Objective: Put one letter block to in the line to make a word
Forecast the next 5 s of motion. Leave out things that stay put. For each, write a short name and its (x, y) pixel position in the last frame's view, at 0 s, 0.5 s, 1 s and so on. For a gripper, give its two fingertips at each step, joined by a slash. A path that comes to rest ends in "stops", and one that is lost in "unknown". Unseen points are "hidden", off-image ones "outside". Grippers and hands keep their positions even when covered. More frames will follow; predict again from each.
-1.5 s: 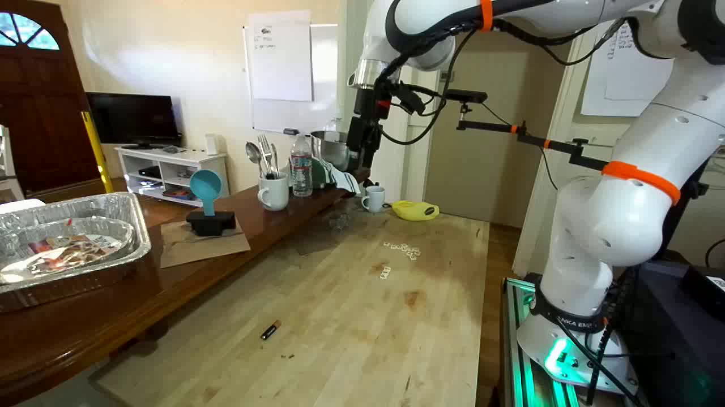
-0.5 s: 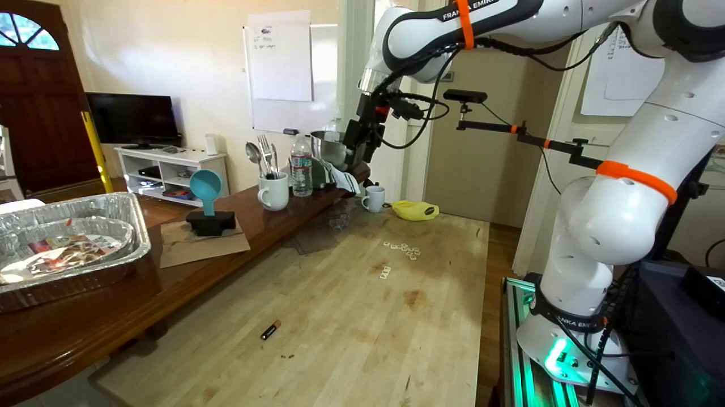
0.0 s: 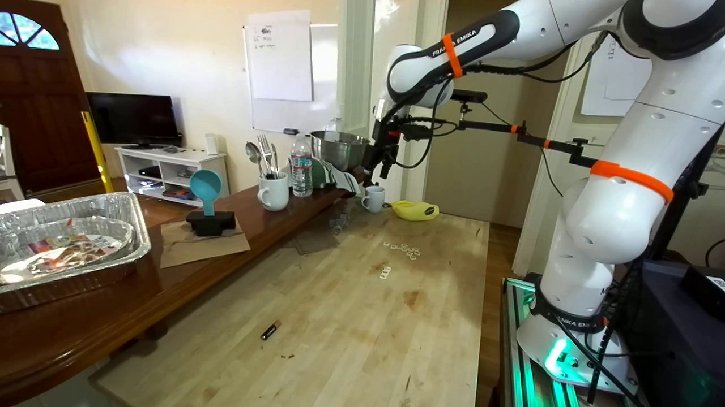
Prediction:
gripper: (383, 179)/(368, 183) (390, 189)/(378, 194) (391, 190)/(379, 195) (401, 205)/(391, 214) (404, 225)/(401, 229) (400, 234)/(400, 234) (401, 240)/(401, 240) (401, 243)/(401, 243) (394, 245)/(394, 245) stops

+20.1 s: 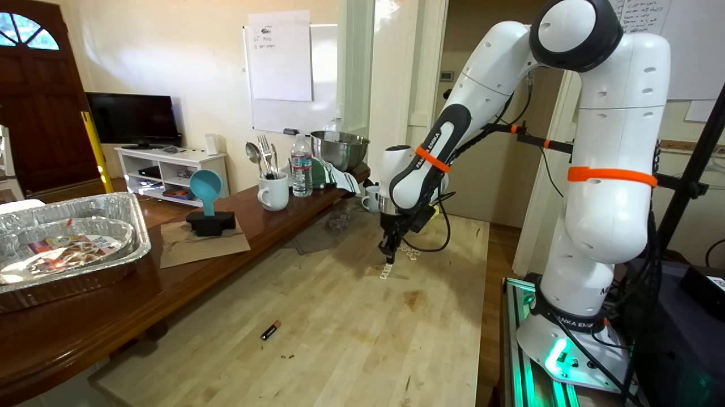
gripper: (391, 262)/(390, 262) (390, 263)/(390, 263) (390, 264)/(390, 264) (390, 265)/(389, 265) (387, 264)/(387, 265) (387, 263)/(387, 263) (390, 262)/(389, 264) (394, 257)/(389, 267) (398, 251)/(391, 266) stops

